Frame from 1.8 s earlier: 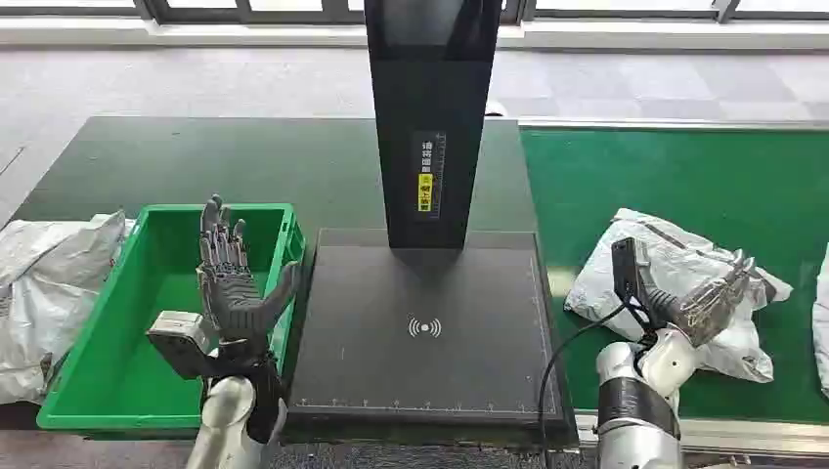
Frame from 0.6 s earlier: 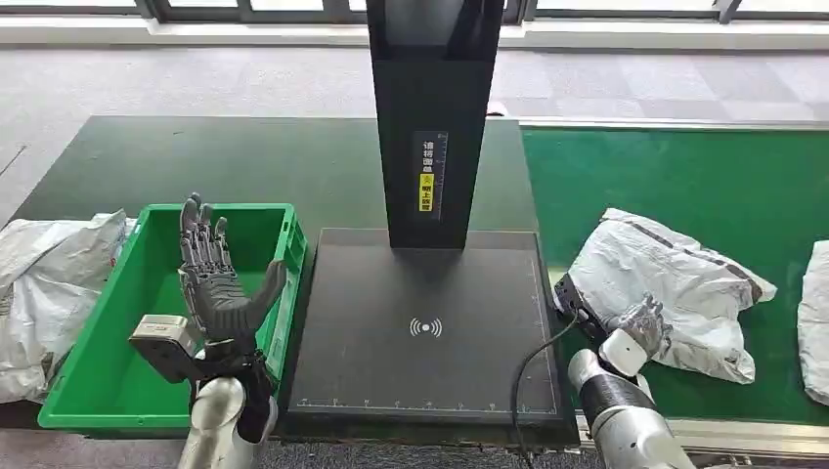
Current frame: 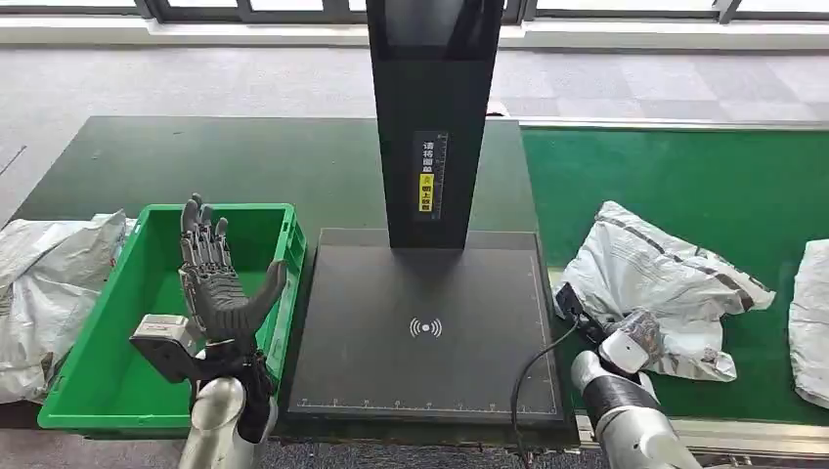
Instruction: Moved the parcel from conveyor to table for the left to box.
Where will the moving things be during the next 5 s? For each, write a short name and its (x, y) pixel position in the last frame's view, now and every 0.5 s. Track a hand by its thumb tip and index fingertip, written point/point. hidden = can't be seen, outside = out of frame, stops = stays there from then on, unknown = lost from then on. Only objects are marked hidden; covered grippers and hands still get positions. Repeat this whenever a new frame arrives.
grey mailer bag with black print: (658, 293) (654, 291) (650, 291) (637, 289) (610, 281) (580, 270) (554, 270) (528, 272) (505, 269) stops
flat plain white mailer bag: (811, 323) (808, 323) (806, 324) (803, 326) (801, 326) (800, 326) (797, 327) (795, 328) (791, 328) (786, 329) (781, 329)
left robot hand: (278, 263)/(196, 194) (278, 262)/(195, 194) (277, 262)/(194, 194) (278, 263)/(195, 195) (280, 264)/(197, 196) (283, 263)/(200, 198) (288, 264)/(207, 198) (295, 266)/(216, 198) (302, 267)/(226, 200) stops
right robot hand: (602, 315)/(636, 312) (605, 295)/(638, 296) (606, 284)/(639, 286) (605, 269)/(635, 269) (598, 238)/(621, 237) (580, 217)/(601, 213) (538, 216)/(556, 212) (496, 221)/(511, 215) (479, 222)/(494, 212) stops

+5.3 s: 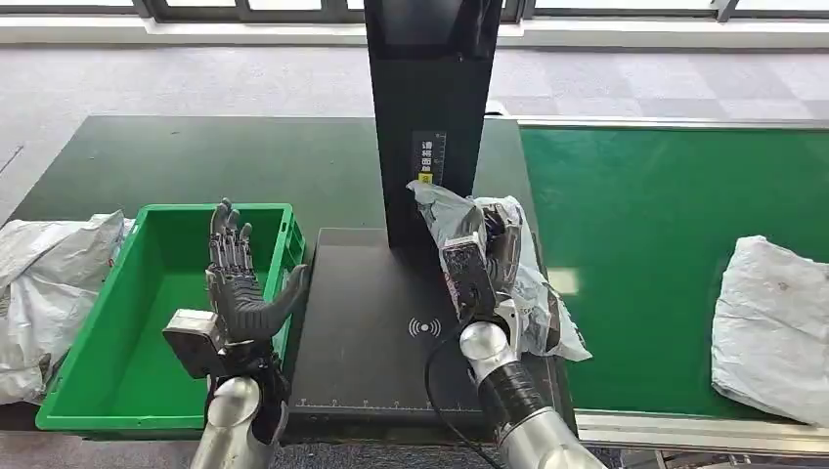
grey mailer bag with black print: (503, 269) (470, 288) (464, 290) (462, 289) (462, 289) (462, 289) (463, 290) stops
flat plain white mailer bag: (777, 329) (769, 329) (763, 329) (756, 329) (750, 329) (744, 329) (737, 329) (729, 328) (723, 328) (716, 328) (710, 328)
wide crumpled white mailer bag: hidden hidden hidden (825, 286) (821, 288) (820, 291) (819, 294) (818, 295) (816, 297) (813, 300) (811, 302)
left robot hand: (303, 267)/(227, 200) (312, 268)/(238, 201) (313, 267)/(239, 199) (332, 270)/(257, 190) (379, 279)/(310, 179) (436, 307)/(410, 203) (476, 337)/(478, 249) (502, 357)/(509, 297) (505, 361)/(514, 317) (497, 361)/(505, 335) (500, 346)/(495, 329)
right robot hand: (477, 222)/(492, 212) (446, 220)/(486, 174) (448, 221)/(525, 155) (499, 220)/(633, 129) (580, 218)/(778, 120) (636, 231)/(818, 142) (667, 237)/(827, 156) (674, 237)/(827, 156) (673, 237)/(827, 157) (669, 236)/(823, 159) (666, 234)/(819, 159)

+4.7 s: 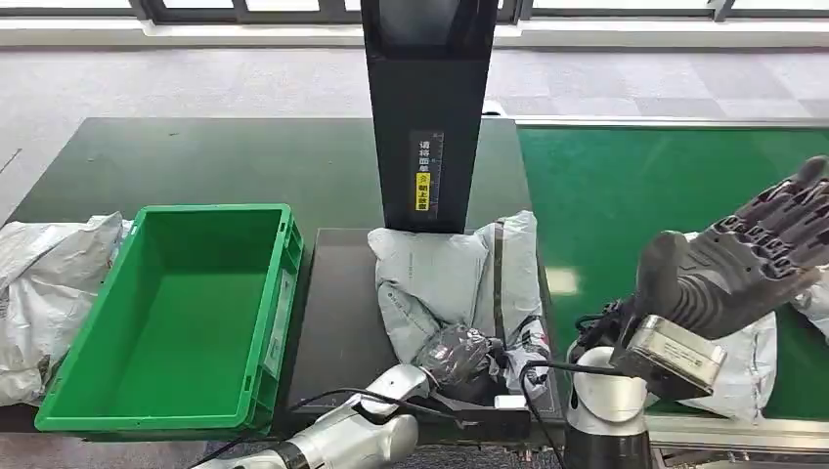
grey mailer bag with black print: (462, 298) (462, 294) (349, 256) (275, 232) (267, 231) (266, 231) (266, 231) (265, 231) (209, 234) (116, 240) (168, 261)
flat plain white mailer bag: (714, 328) (707, 328) (698, 327) (690, 326) (682, 326) (674, 326) (664, 326) (655, 325) (646, 325) (638, 324) (632, 324)
wide crumpled white mailer bag: (812, 301) (810, 303) (808, 306) (806, 308) (805, 311) (803, 313) (801, 314) (800, 316) (798, 317) stops
left robot hand: (494, 361)/(499, 343) (504, 336)/(492, 320) (337, 247)/(314, 231) (227, 193)/(196, 177) (211, 192)/(178, 176) (209, 192)/(177, 176) (208, 191)/(176, 176) (206, 191)/(175, 176) (155, 194)/(123, 181) (69, 200)/(37, 188) (108, 199)/(25, 162)
right robot hand: (667, 234)/(820, 159) (665, 233)/(819, 159) (676, 236)/(825, 172) (684, 238)/(827, 179) (685, 238)/(827, 180) (685, 239)/(827, 180) (686, 239)/(827, 181) (686, 239)/(827, 181) (685, 241)/(827, 186) (683, 243)/(826, 193) (672, 244)/(810, 195)

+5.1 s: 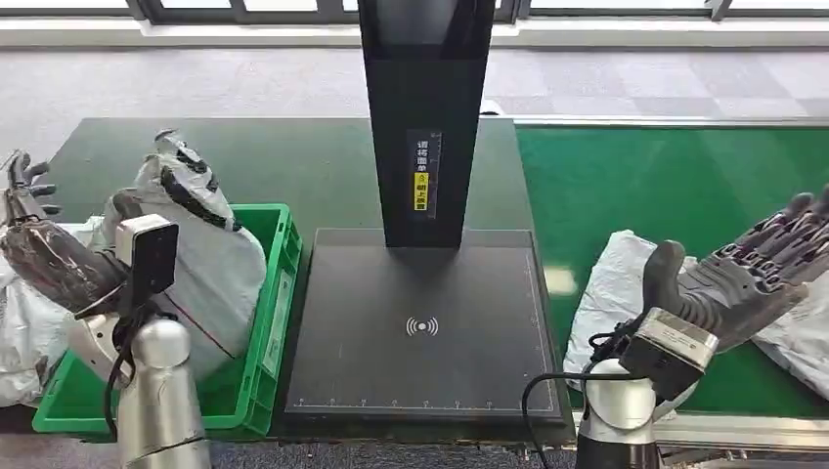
grey mailer bag with black print: (185, 266) (190, 279) stops
flat plain white mailer bag: (631, 324) (628, 324) (626, 323) (624, 323) (621, 323) (618, 323) (615, 322) (610, 321) (606, 320) (601, 319) (599, 320)
wide crumpled white mailer bag: (793, 320) (790, 321) (788, 322) (786, 323) (783, 324) (779, 324) (773, 325) (766, 325) (759, 325) (753, 325) (747, 325)
left robot hand: (122, 198)/(26, 155) (135, 220)/(19, 153) (158, 243)/(83, 160) (181, 267)/(146, 168) (201, 286)/(198, 175) (204, 289)/(206, 183) (207, 298)/(216, 194) (222, 305)/(231, 203) (223, 309)/(232, 207) stops
right robot hand: (670, 244)/(806, 196) (662, 242)/(794, 196) (640, 250)/(763, 211) (618, 257)/(732, 226) (598, 264)/(703, 241) (587, 266)/(684, 252) (592, 278)/(678, 268) (591, 316)/(646, 308) (592, 320)/(636, 315) (594, 324)/(627, 321) (594, 325)/(622, 323)

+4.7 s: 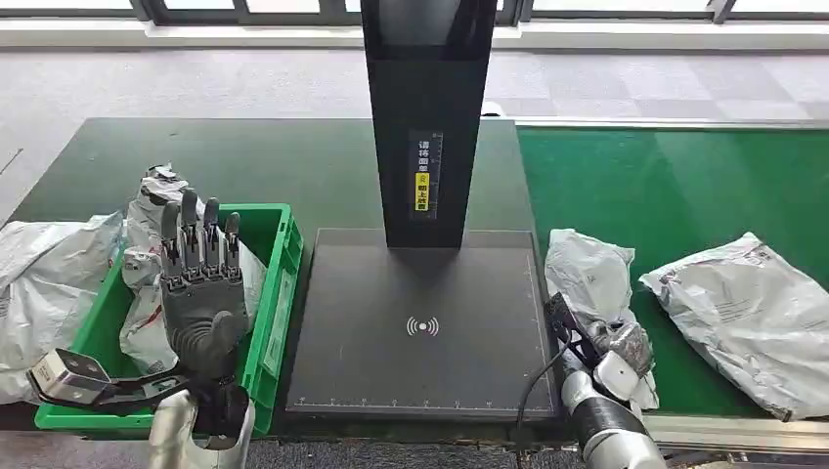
flat plain white mailer bag: (600, 319) (599, 320) (604, 311) (676, 247) (665, 203) (487, 221) (425, 249) (407, 268) (409, 285) (411, 301) (412, 311)
wide crumpled white mailer bag: (750, 325) (746, 325) (742, 325) (739, 325) (734, 325) (729, 325) (721, 325) (716, 325) (713, 325) (709, 325) (704, 325)
left robot hand: (225, 314)/(233, 214) (225, 314)/(233, 214) (225, 313)/(232, 213) (228, 311)/(235, 215) (236, 314)/(243, 218) (235, 316)/(243, 218) (234, 316)/(242, 218) (265, 316)/(270, 220) (340, 316)/(335, 223) (416, 316)/(401, 226) (462, 326)/(450, 242)
right robot hand: (595, 325)/(623, 324) (593, 324)/(622, 322) (602, 314)/(629, 310) (695, 280)/(722, 273) (710, 256)/(738, 245) (554, 232)/(574, 224) (485, 247)/(506, 238) (478, 253)/(516, 232) (515, 247)/(590, 208) (551, 242)/(665, 183) (584, 238)/(728, 168)

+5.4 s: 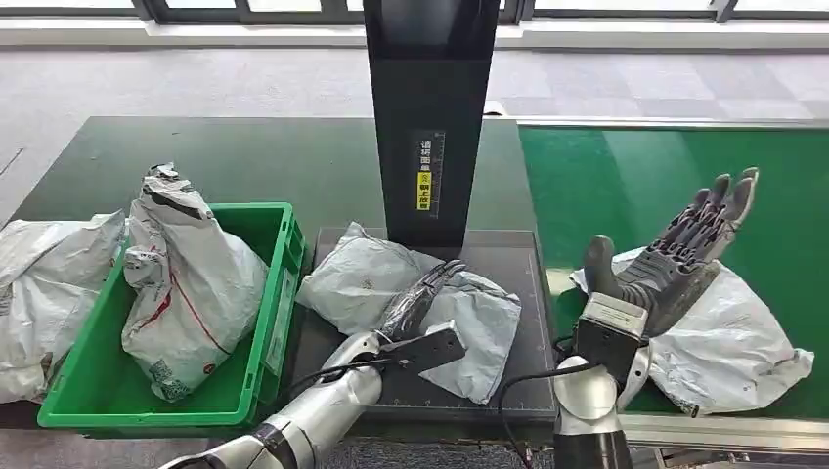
flat plain white mailer bag: (412, 311) (412, 312) (401, 317) (379, 294) (347, 249) (263, 233) (148, 252) (118, 287) (149, 298) stops
wide crumpled white mailer bag: (698, 325) (690, 325) (681, 324) (672, 323) (664, 323) (659, 323) (656, 323) (654, 324) (652, 326) stops
left robot hand: (456, 341)/(462, 264) (455, 343)/(461, 306) (449, 326)/(447, 308) (438, 270)/(424, 260) (402, 219)/(392, 204) (306, 187)/(291, 174) (173, 190)/(157, 176) (118, 218)/(83, 192) (135, 224)/(48, 176) (136, 227)/(20, 177) (183, 247)/(106, 178)
right robot hand: (600, 238)/(751, 170) (606, 238)/(755, 172) (614, 239)/(763, 176) (628, 241)/(788, 183) (632, 244)/(799, 184) (641, 246)/(812, 188) (650, 248)/(825, 192) (655, 249)/(827, 194) (636, 251)/(787, 202) (596, 262)/(702, 229) (595, 291)/(688, 287)

